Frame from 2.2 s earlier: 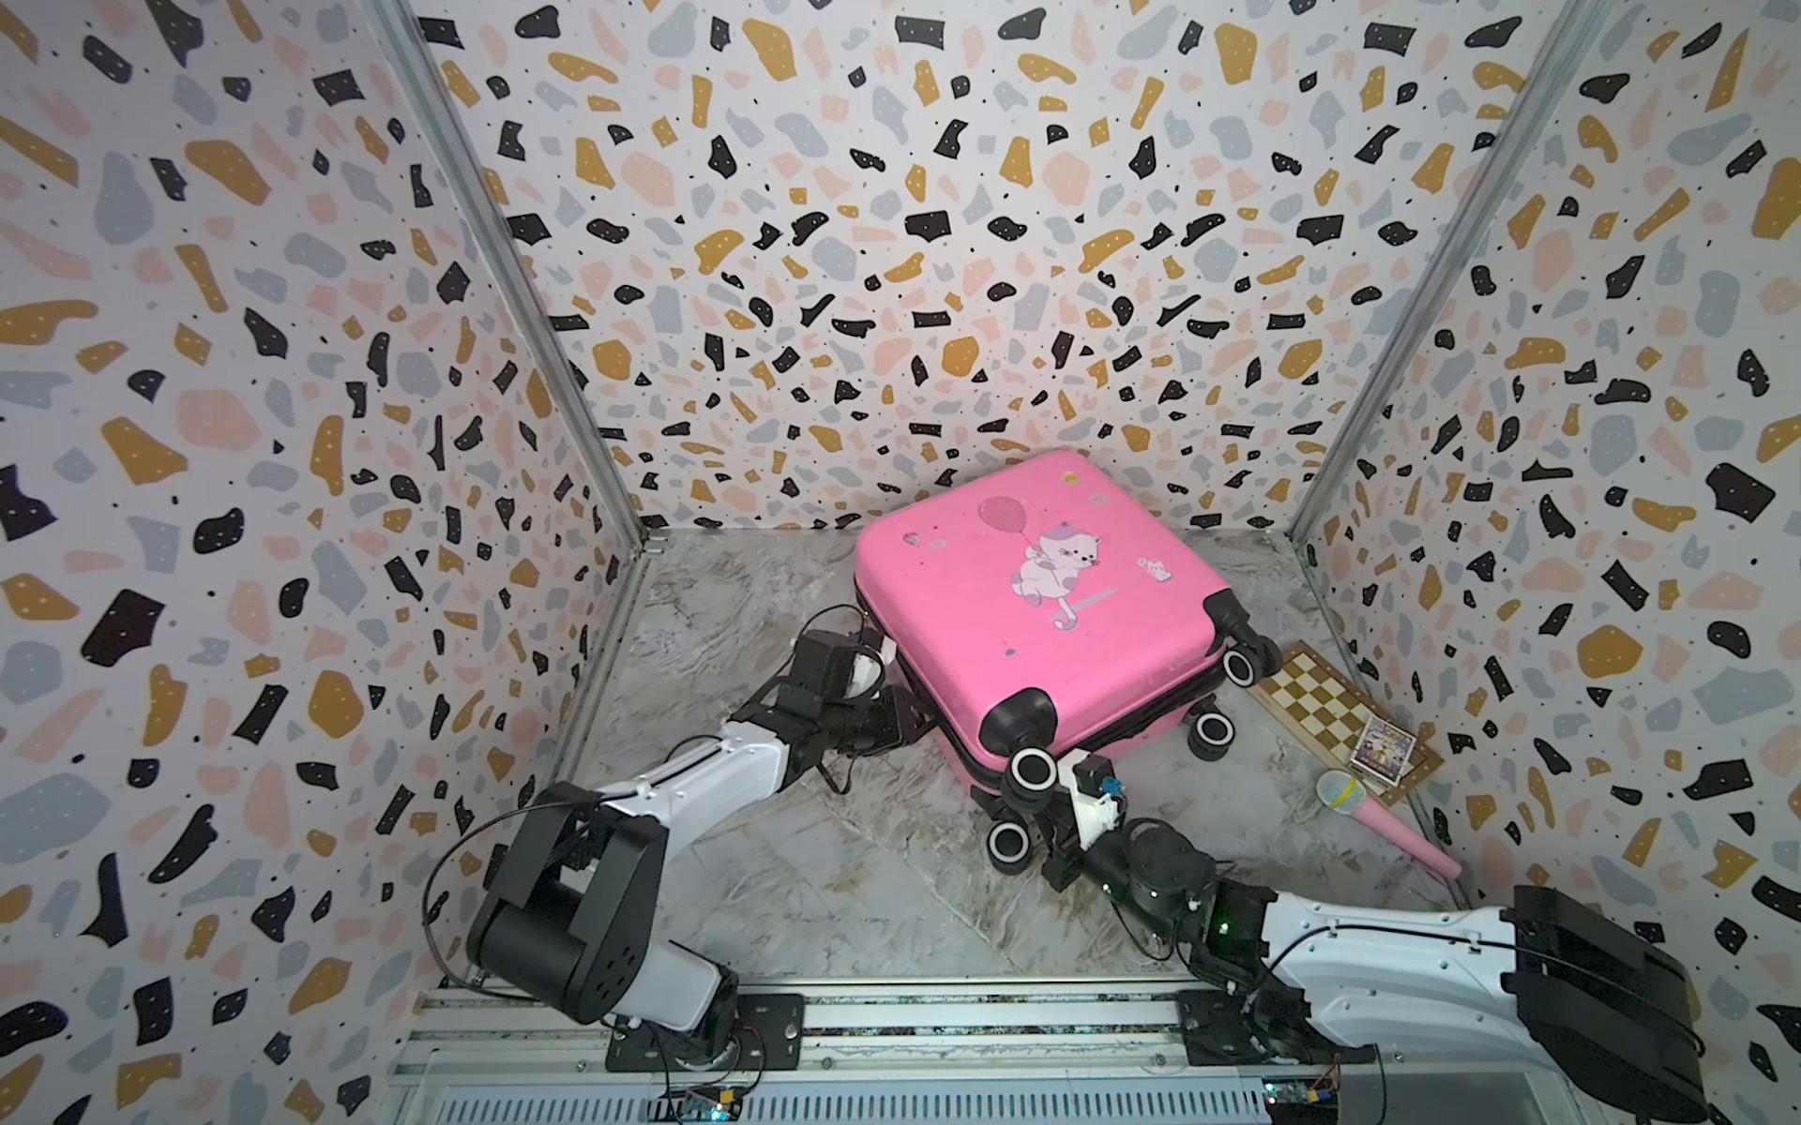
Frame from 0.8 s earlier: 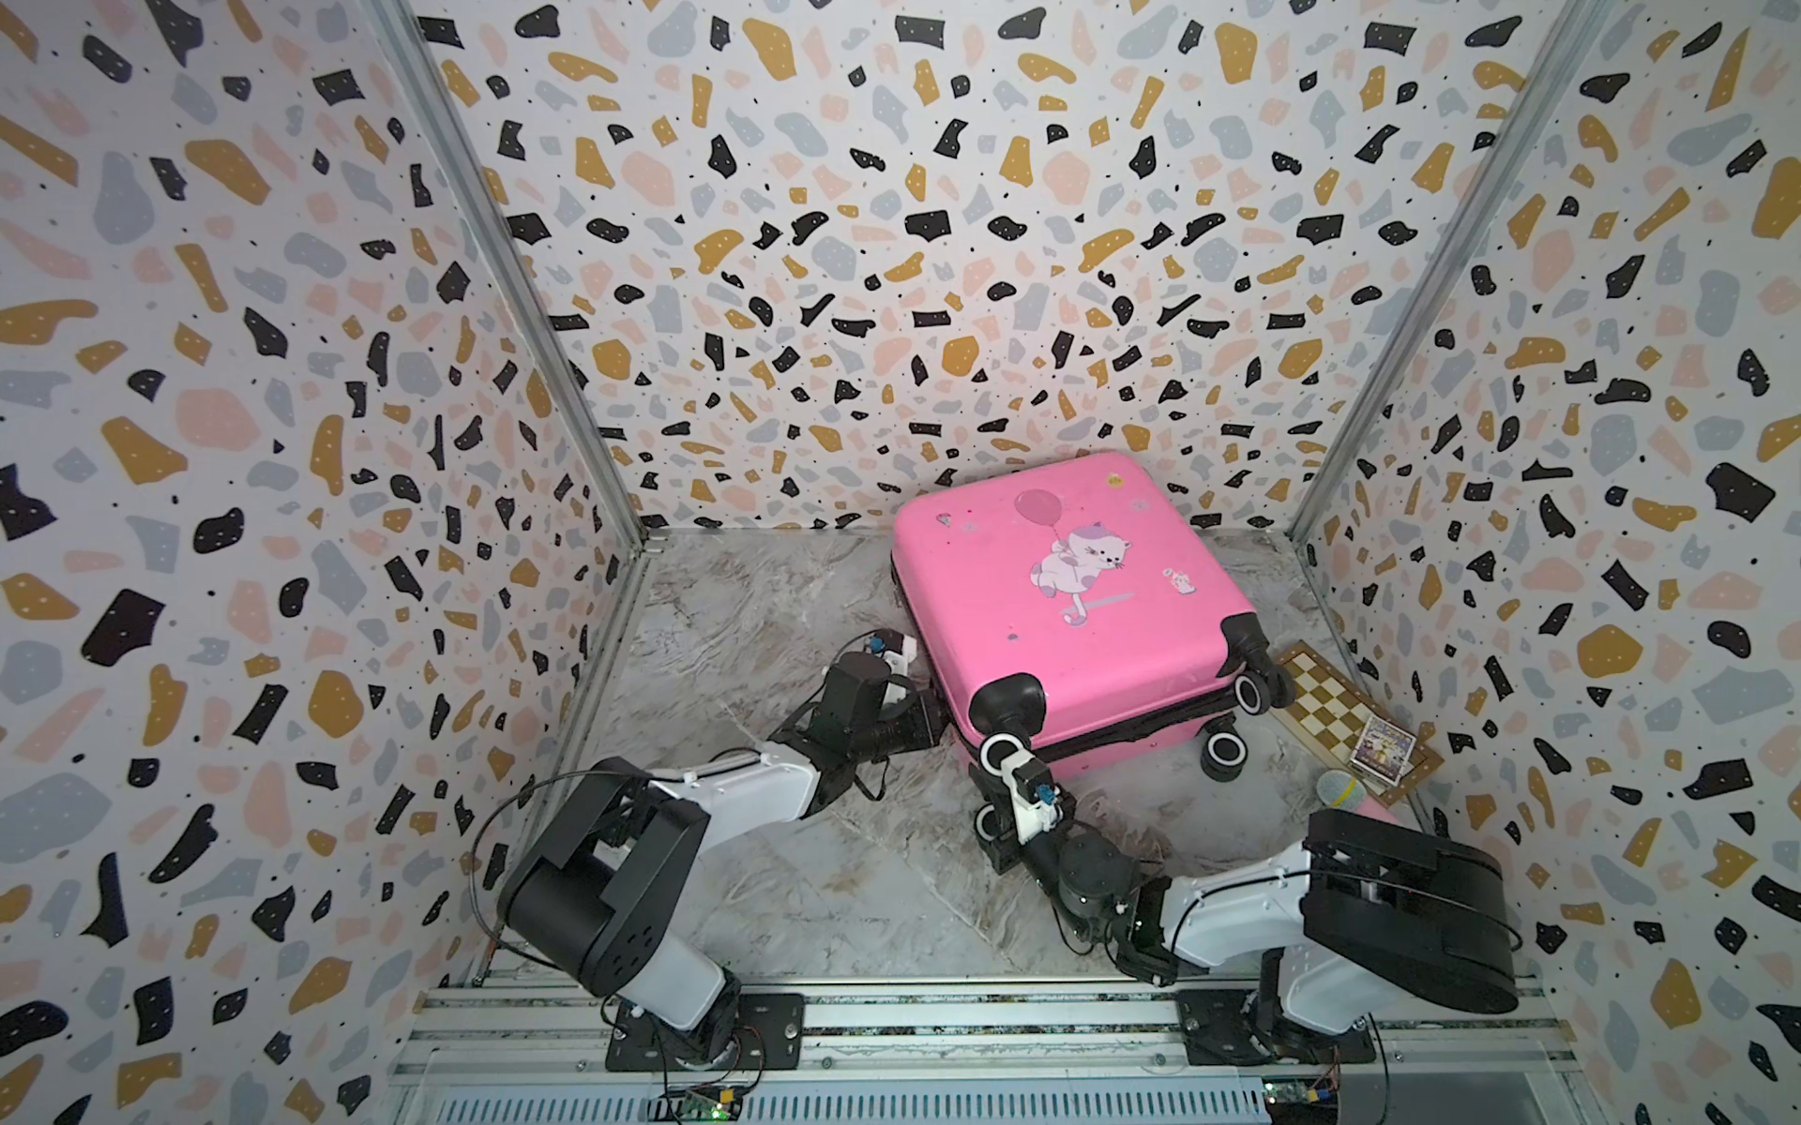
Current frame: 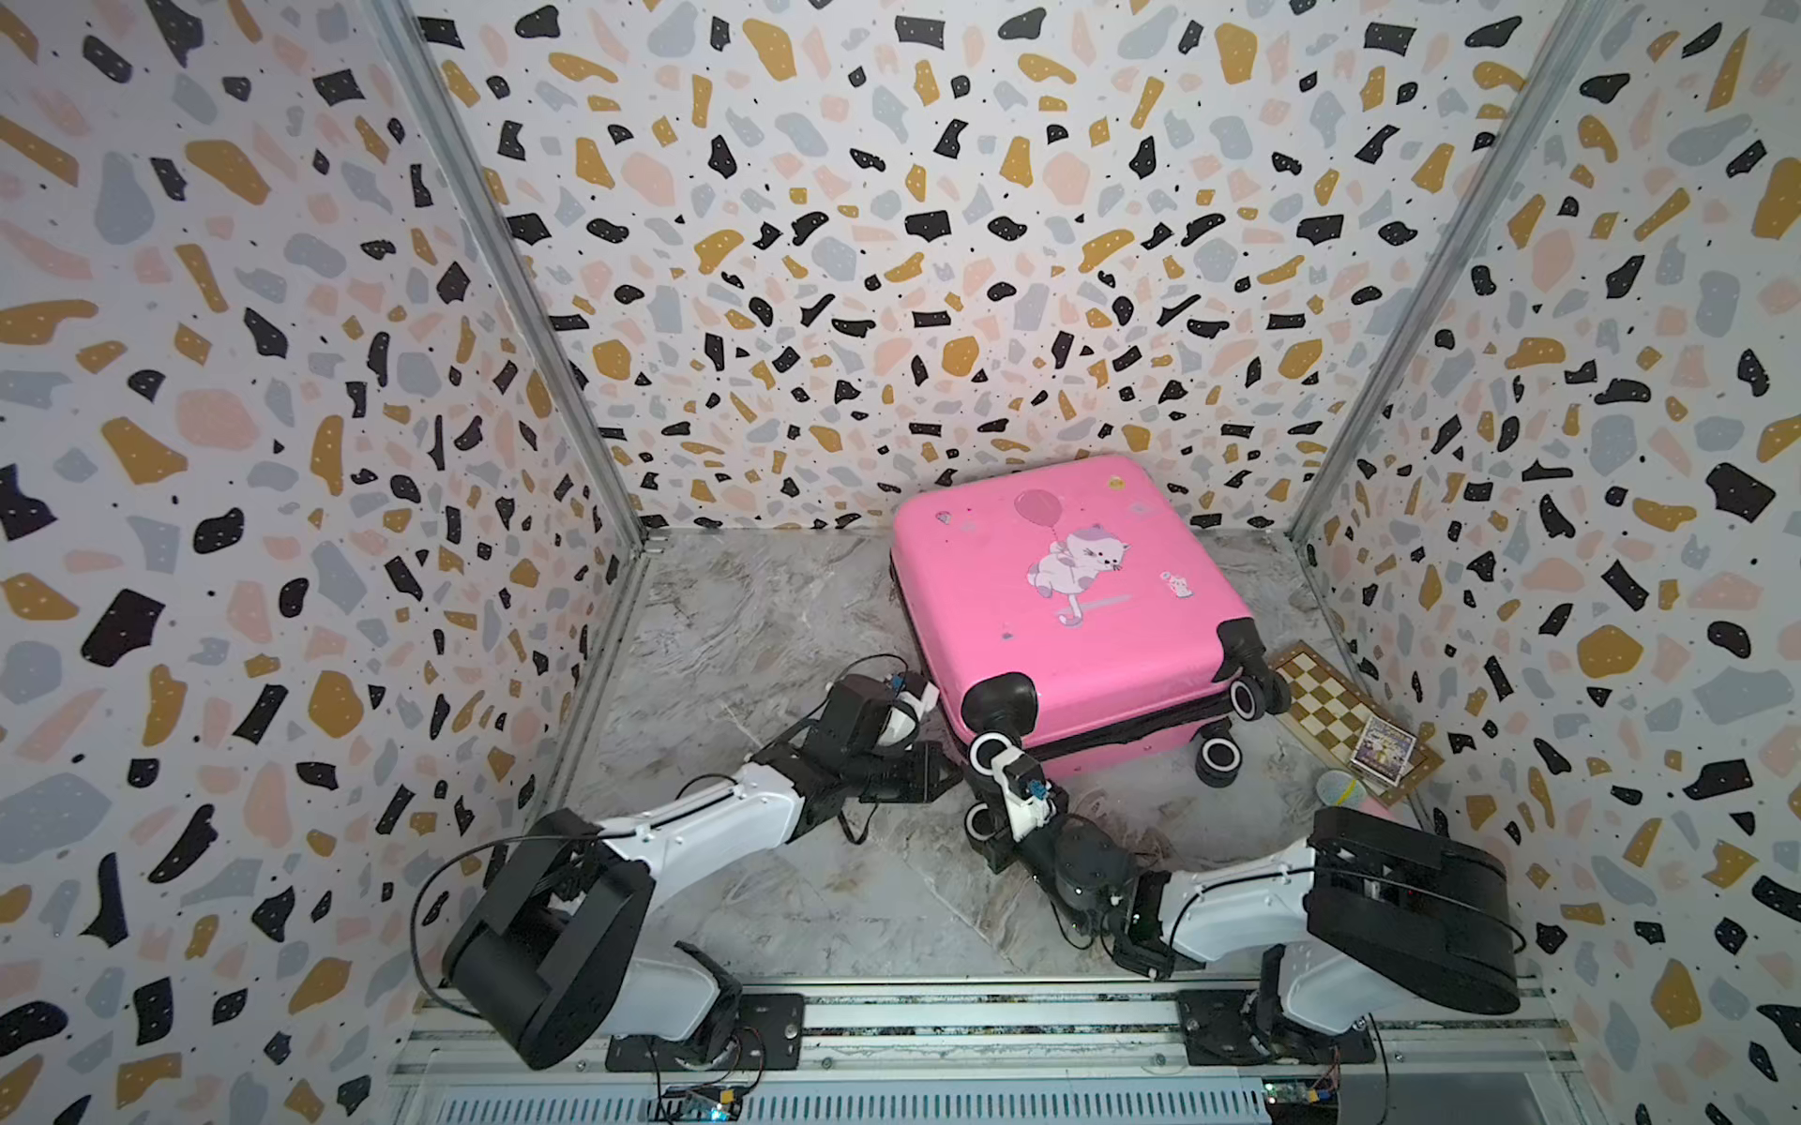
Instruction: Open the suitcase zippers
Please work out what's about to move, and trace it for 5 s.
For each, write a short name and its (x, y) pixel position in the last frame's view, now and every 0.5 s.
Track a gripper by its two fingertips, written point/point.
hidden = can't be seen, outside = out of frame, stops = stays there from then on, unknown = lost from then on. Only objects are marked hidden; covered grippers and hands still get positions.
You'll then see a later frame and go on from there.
pink hard-shell suitcase: (1075, 624) (1070, 624) (1067, 624) (1075, 622) (1078, 619) (1077, 619) (1075, 619) (1075, 619) (1075, 619) (1073, 619) (1050, 596)
robot's left gripper: (958, 774)/(961, 774) (929, 740)/(935, 739) (945, 740)/(951, 739) (949, 728)/(952, 727) (937, 742)/(941, 742) (876, 727)/(924, 734) (892, 729)/(951, 749) (891, 727)/(950, 748) (888, 725)/(949, 746) (875, 724)/(939, 741) (843, 730)/(911, 739)
robot's right gripper: (973, 772)/(975, 770) (982, 776)/(984, 774) (986, 787)/(988, 786) (970, 773)/(972, 771) (938, 778)/(956, 764) (991, 773)/(1050, 736) (1145, 671)/(1218, 670) (1208, 671)/(1267, 686) (1201, 695)/(1240, 707) (1211, 683)/(1239, 689) (1172, 650)/(1201, 650)

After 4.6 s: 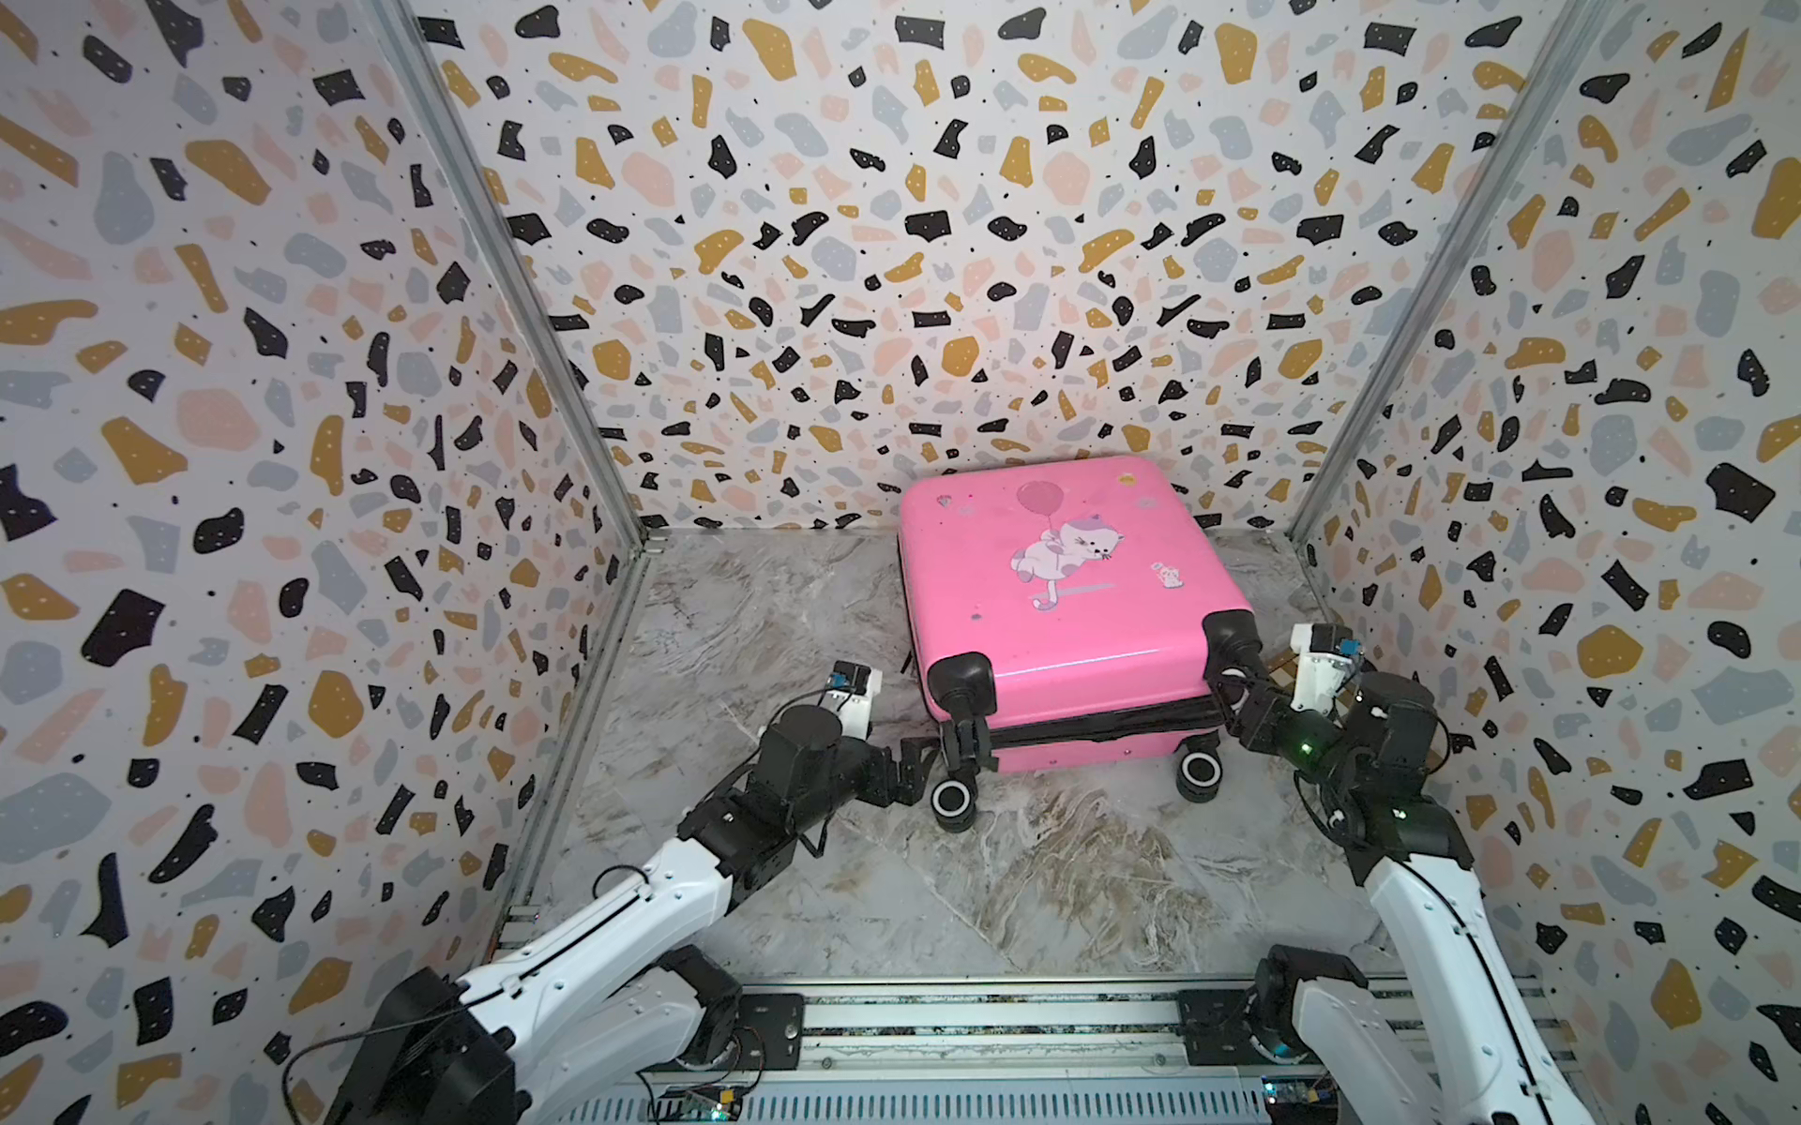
pink hard-shell suitcase: (1072, 619) (1045, 591) (1014, 568) (951, 560) (913, 580) (902, 587) (895, 591) (895, 591) (895, 591) (920, 585) (941, 584)
robot's left gripper: (872, 726)/(937, 742) (835, 732)/(903, 740) (796, 668)/(865, 657) (764, 580)/(820, 548) (708, 583)/(747, 537) (693, 612)/(732, 566) (680, 623)/(723, 575) (683, 627)/(725, 578) (684, 626)/(726, 577) (686, 628)/(728, 577) (656, 623)/(705, 570)
robot's right gripper: (1211, 677)/(1238, 683) (1161, 641)/(1190, 638) (1099, 622)/(1129, 614) (998, 632)/(1027, 611) (913, 657)/(944, 626) (891, 767)/(929, 702) (1044, 646)/(1093, 616) (1160, 615)/(1203, 627) (1167, 618)/(1181, 624) (1228, 673)/(1233, 677) (1238, 685)/(1243, 689)

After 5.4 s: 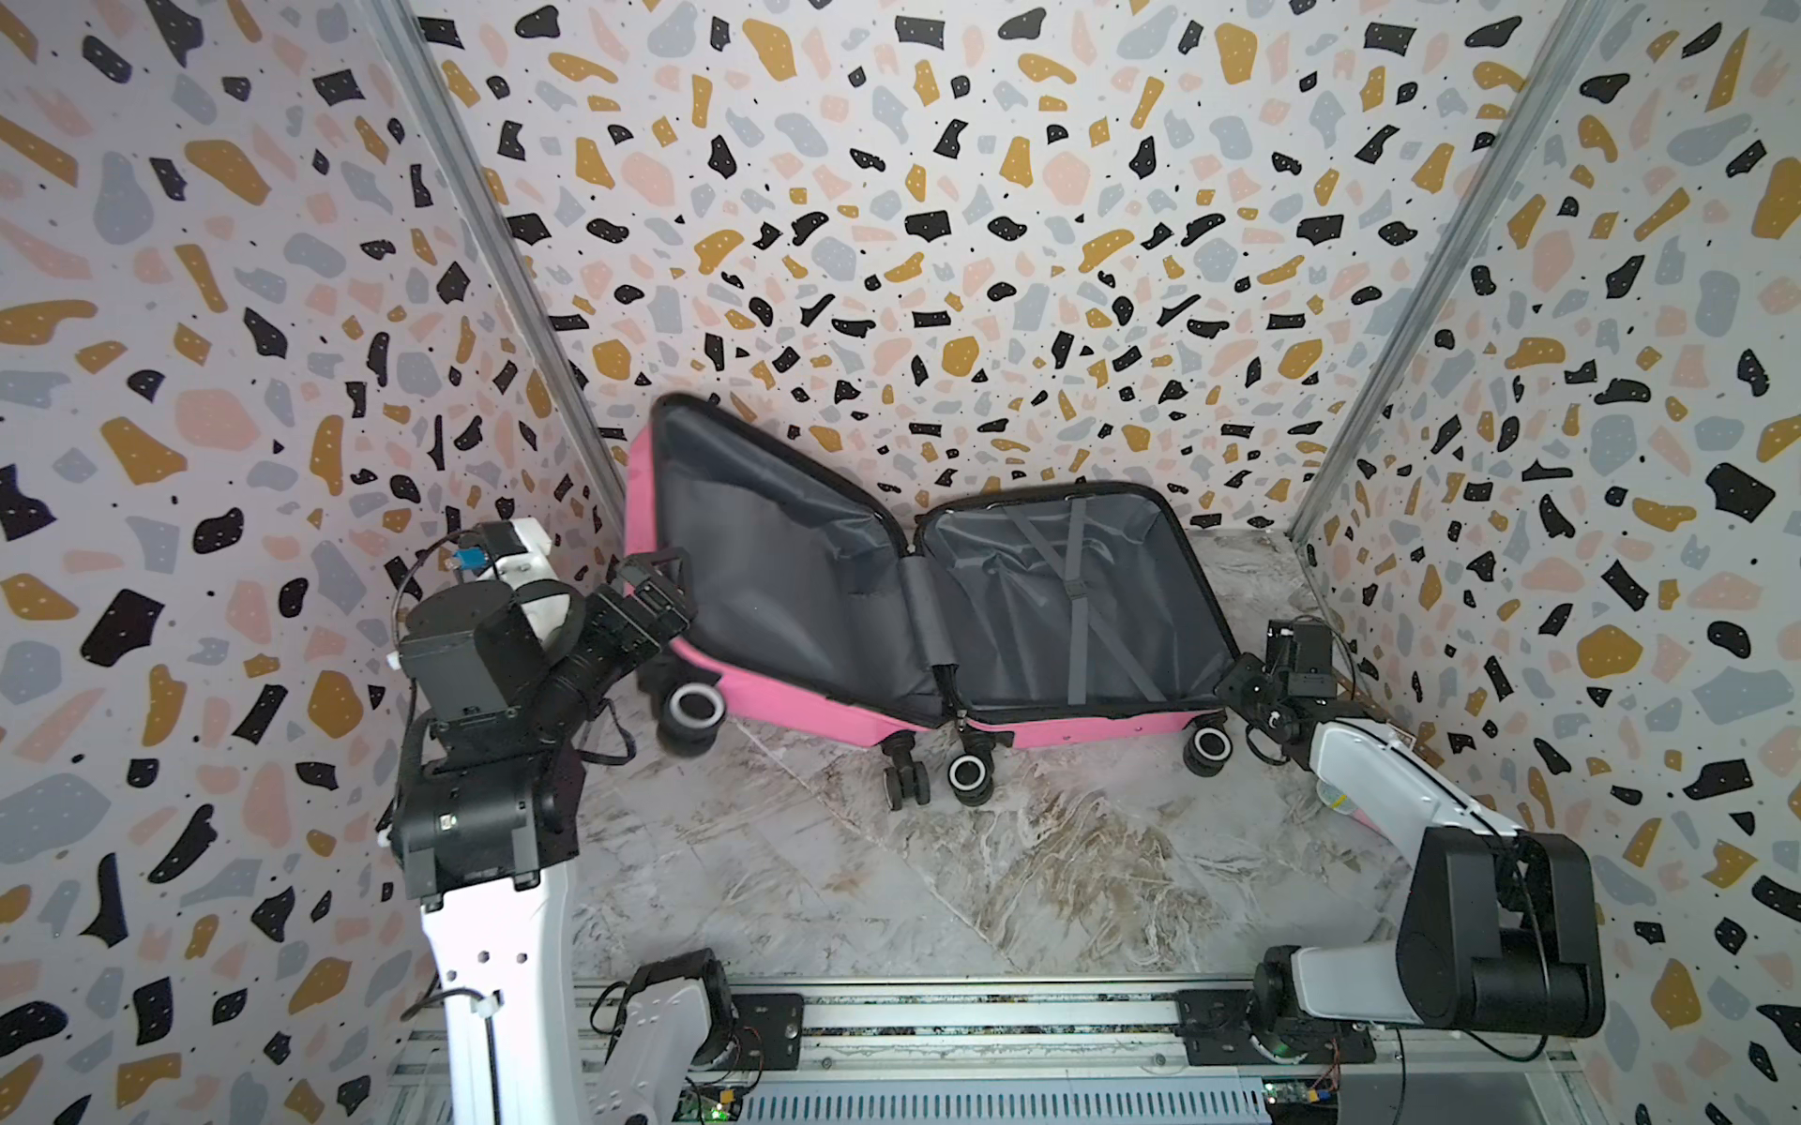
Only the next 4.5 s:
pink hard-shell suitcase: (923, 602) (900, 678) (864, 681) (839, 692) stops
robot's left gripper: (616, 602)/(681, 553) (659, 619)/(717, 574) (724, 662)/(771, 620) (791, 687)/(846, 658) (737, 688)/(806, 666) (688, 692)/(766, 676) (703, 702)/(776, 697) stops
robot's right gripper: (1236, 685)/(1242, 689) (1214, 688)/(1220, 692) (1194, 734)/(1200, 739) (1160, 755)/(1179, 768) (1175, 710)/(1246, 731) (1214, 701)/(1281, 723) (1207, 694)/(1278, 710) (1194, 698)/(1268, 703) (1187, 687)/(1259, 688) (1186, 688)/(1258, 688)

